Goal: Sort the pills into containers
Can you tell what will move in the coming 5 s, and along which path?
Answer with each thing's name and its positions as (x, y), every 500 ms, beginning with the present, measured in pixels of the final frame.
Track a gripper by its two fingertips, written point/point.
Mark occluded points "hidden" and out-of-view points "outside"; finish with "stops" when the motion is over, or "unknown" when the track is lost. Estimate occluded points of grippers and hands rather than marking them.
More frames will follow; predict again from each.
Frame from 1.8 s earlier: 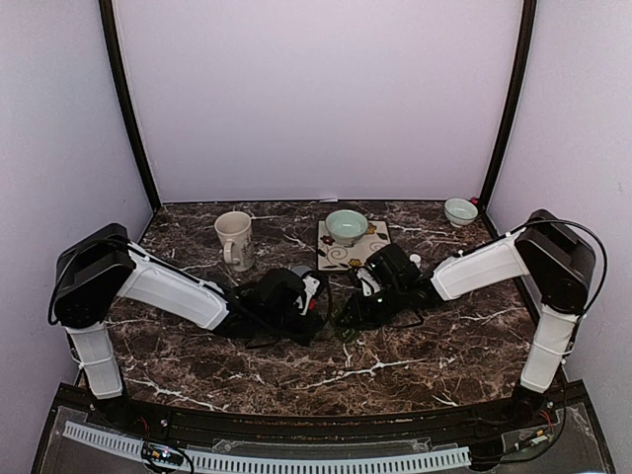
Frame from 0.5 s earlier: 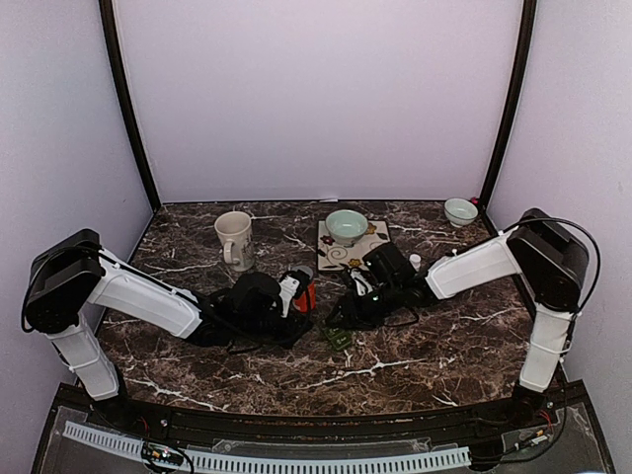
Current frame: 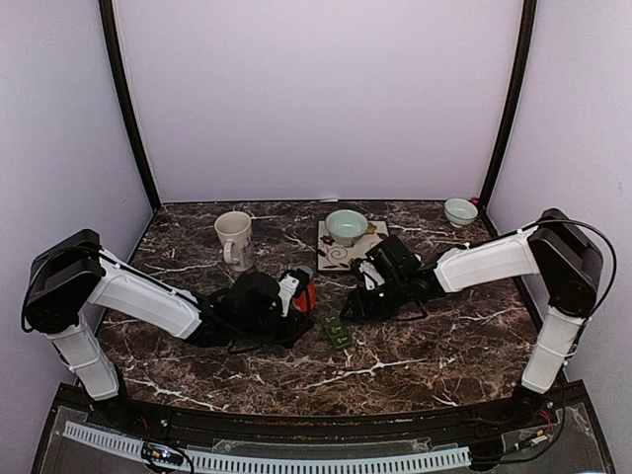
green pill organizer: (337, 332) (337, 332) (337, 332) hidden hidden hidden hidden (328, 322) (326, 321) (325, 319) (323, 316)
robot's right gripper: (341, 317)/(356, 316) (331, 327)/(352, 323) (331, 330)/(356, 321) (330, 334)/(355, 325) (328, 341)/(352, 331) (331, 342)/(347, 335) (330, 341)/(346, 334) (323, 341)/(338, 333) (321, 341)/(337, 333) stops

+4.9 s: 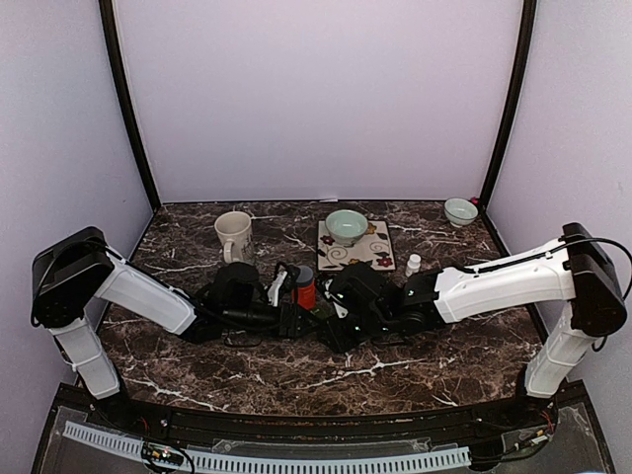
robot's left gripper: (313, 325)/(322, 325) (314, 322)/(323, 322) (315, 321)/(322, 320) (316, 318)/(321, 318) (308, 319)/(315, 317) (302, 311)/(309, 308) stops
robot's right gripper: (319, 337)/(335, 329) (318, 337)/(333, 328) (316, 339)/(331, 330) (312, 339)/(333, 327) (307, 334)/(332, 318) (308, 340)/(330, 324) (307, 338)/(327, 322) (305, 335)/(323, 321) stops

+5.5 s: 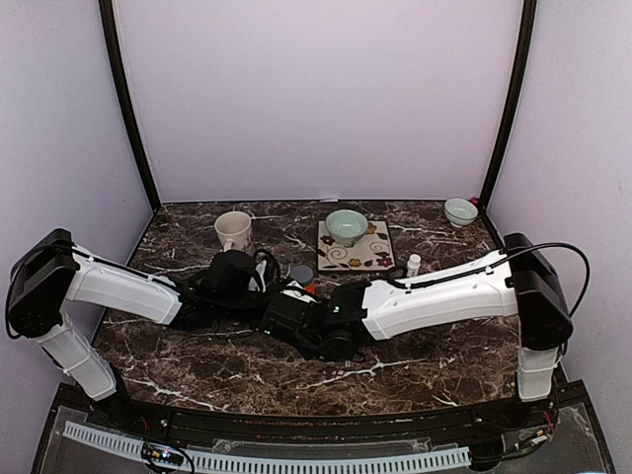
green pill organizer: hidden hidden hidden hidden (306, 295) (306, 295) hidden hidden hidden hidden (317, 316)
robot's left gripper: (298, 312)/(306, 308) (298, 312)/(306, 308) (299, 309)/(307, 304) (303, 302)/(309, 298) (304, 297)/(311, 293) (304, 303)/(311, 300) (306, 303)/(313, 299) (308, 304)/(315, 300) (309, 301)/(316, 297) (309, 298)/(316, 294) (308, 307)/(315, 304)
robot's right gripper: (304, 329)/(322, 316) (306, 328)/(324, 315) (307, 324)/(319, 317) (323, 328)/(330, 324) (327, 319)/(342, 310) (316, 331)/(342, 313) (310, 328)/(337, 309) (314, 322)/(338, 305) (317, 318)/(331, 308) (322, 312)/(332, 306) (334, 307)/(351, 298)

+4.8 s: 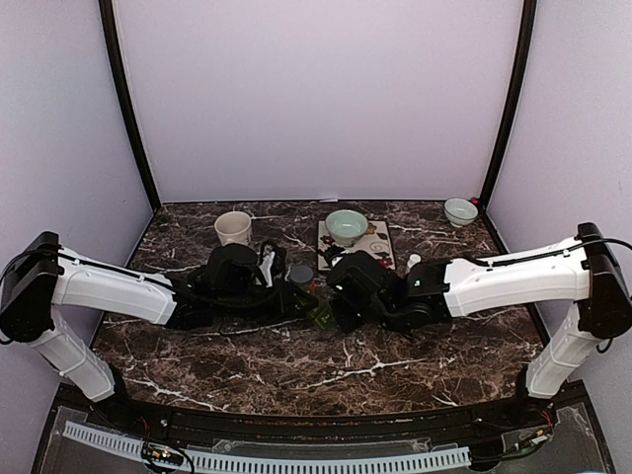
robot's right gripper: (336, 302)/(346, 297) (322, 317)/(347, 300) (311, 331)/(336, 311) (313, 327)/(334, 311) (315, 325)/(331, 313) (325, 314)/(334, 308) (335, 306)/(351, 298) (316, 328)/(340, 309) (314, 334)/(336, 315) (318, 330)/(333, 318) (326, 323)/(339, 313)

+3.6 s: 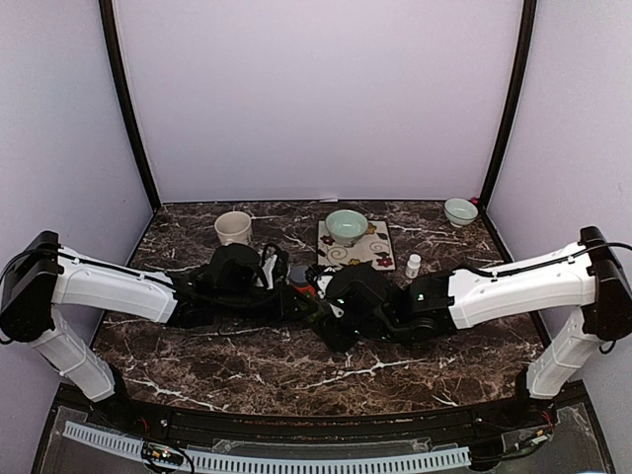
robot's right gripper: (313, 328)/(337, 309) (317, 332)/(335, 317) (319, 330)/(334, 318) (325, 323)/(338, 315) (333, 300)/(345, 298) (307, 320)/(330, 306) (303, 333)/(326, 316) (306, 335)/(328, 318) (308, 333)/(324, 323) (314, 328)/(316, 326) (340, 317)/(342, 316)

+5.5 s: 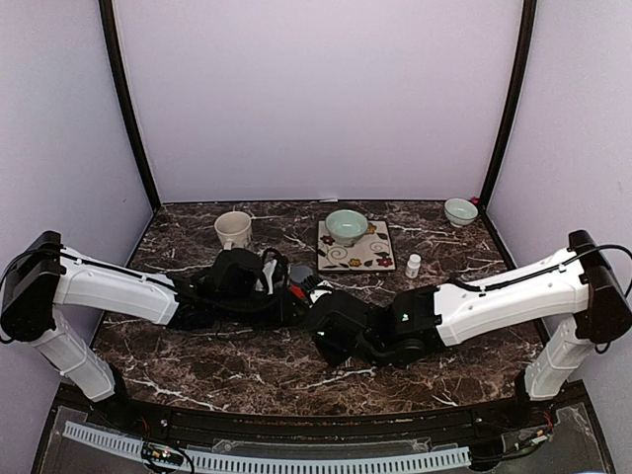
robot's right gripper: (317, 332)/(332, 322) (304, 336)/(317, 327) (307, 335)/(320, 326) (309, 333)/(321, 325) (312, 329)/(317, 326) (318, 323)/(319, 322) (342, 314)/(342, 314) (321, 326)/(338, 316) (314, 334)/(332, 322) (321, 328)/(331, 320) (330, 321)/(331, 320)

